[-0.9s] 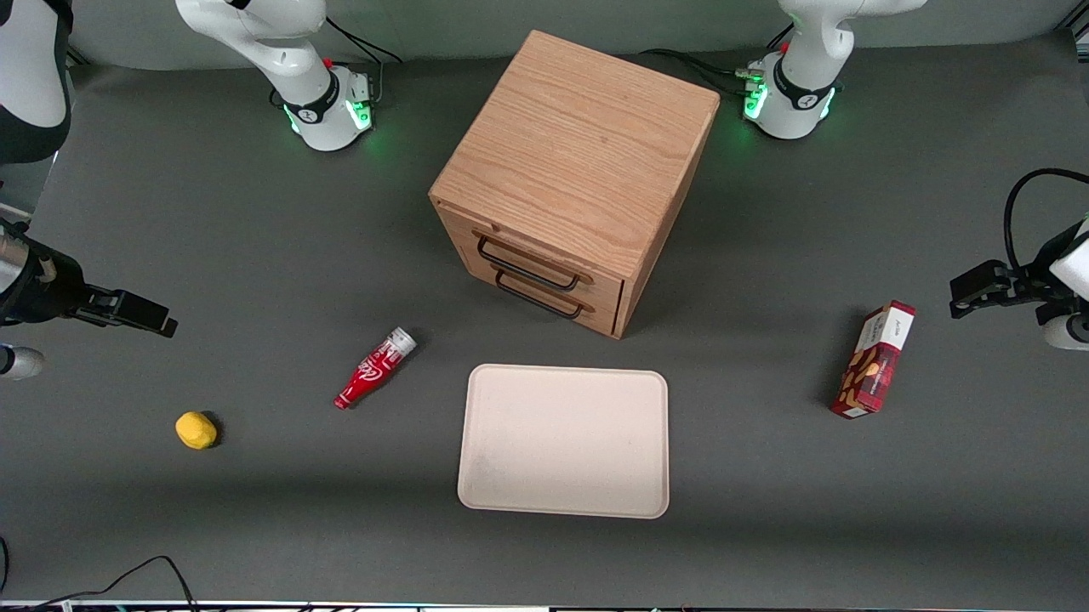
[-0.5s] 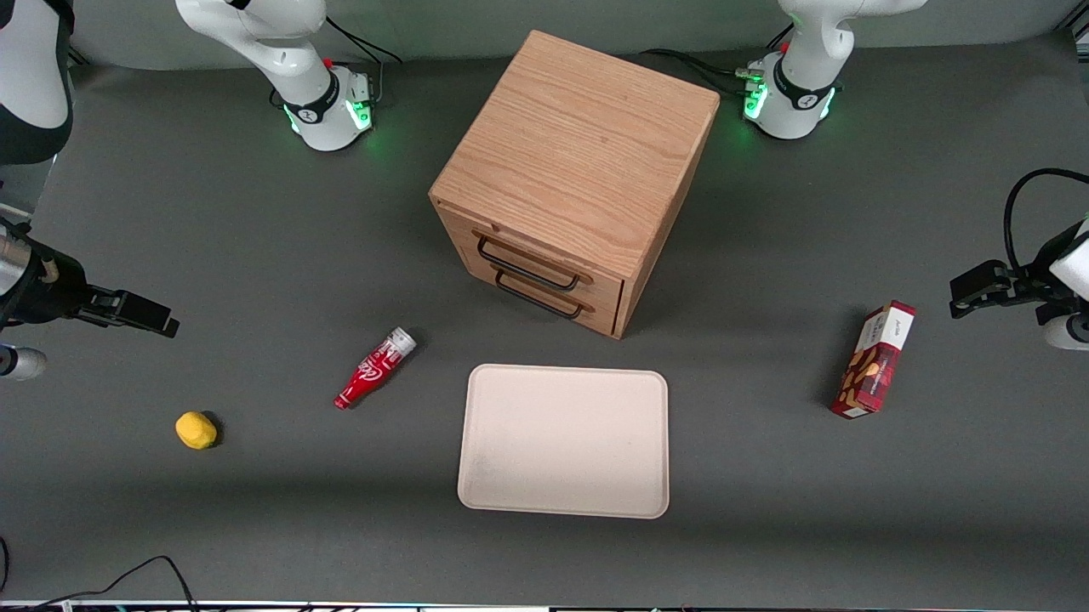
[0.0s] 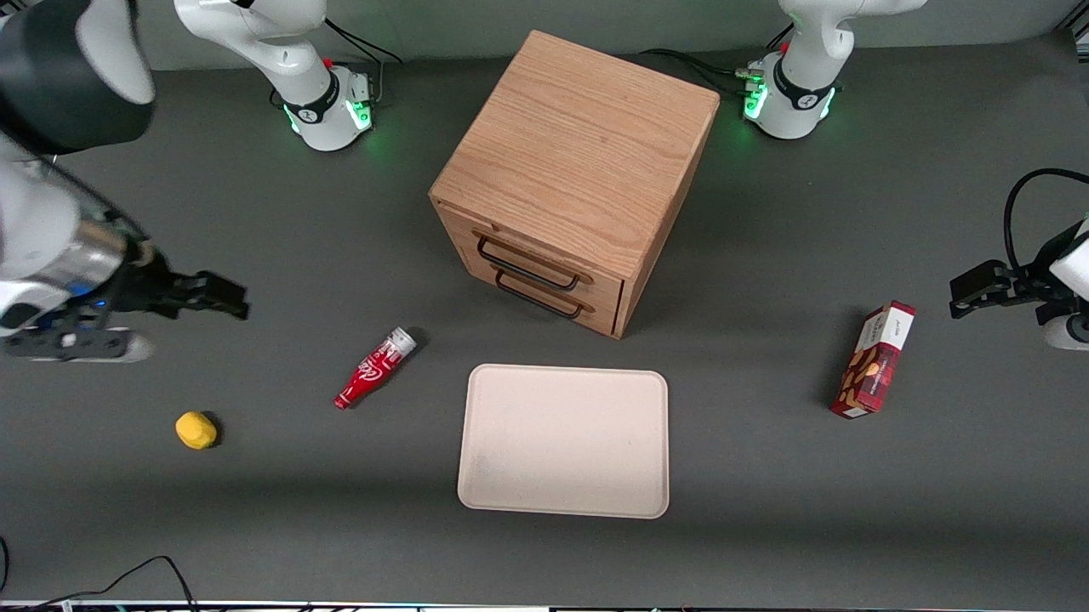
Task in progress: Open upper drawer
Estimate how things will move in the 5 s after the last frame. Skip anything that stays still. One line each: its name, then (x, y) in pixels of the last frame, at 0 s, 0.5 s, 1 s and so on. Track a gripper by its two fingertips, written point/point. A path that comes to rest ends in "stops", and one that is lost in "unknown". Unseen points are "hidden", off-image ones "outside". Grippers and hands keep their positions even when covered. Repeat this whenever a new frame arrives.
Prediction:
wooden upper drawer with black handle: (563, 192) (563, 192) (563, 192) (563, 192) (563, 192) (563, 192) (563, 192) (560, 198) (548, 222) (531, 256) (517, 285)
gripper: (182, 313)/(246, 313) (331, 270)/(394, 252) (407, 269)/(461, 236) (441, 303)/(480, 254) (483, 309)/(516, 258) (501, 316)/(529, 265) (509, 317)/(534, 267) (507, 326)/(531, 276) (481, 360)/(505, 308) (460, 401)/(486, 348) (443, 436)/(473, 382)

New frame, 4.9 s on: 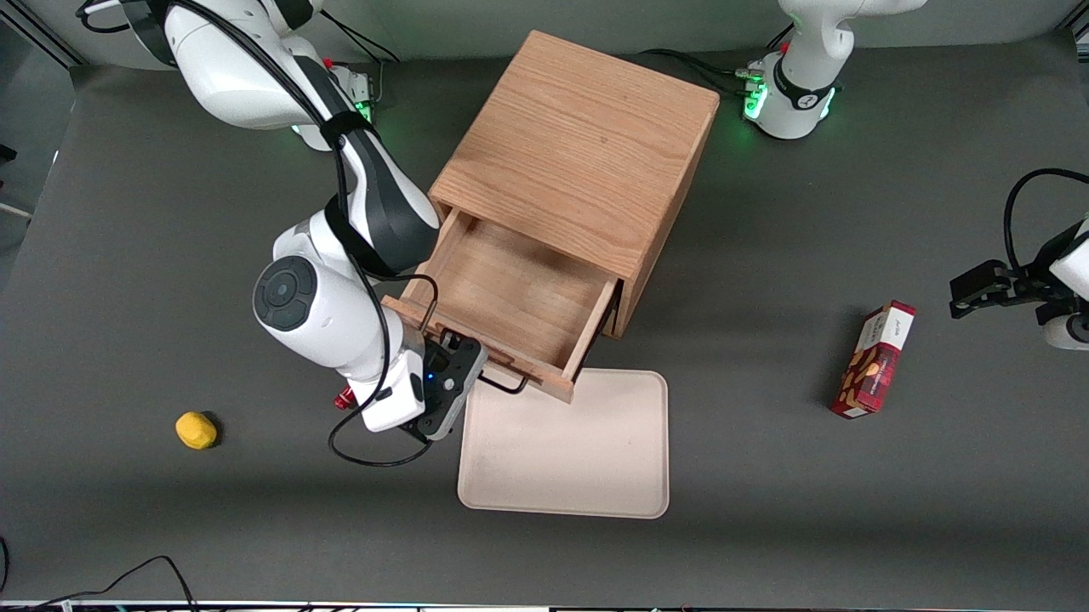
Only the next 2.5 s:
wooden upper drawer with black handle: (519, 280) (511, 297) (502, 314) (497, 325) stops
gripper: (449, 428)/(478, 375) (418, 460)/(451, 407) (394, 478)/(433, 425) (344, 439)/(393, 390) (209, 369)/(272, 352) (140, 309)/(193, 315)

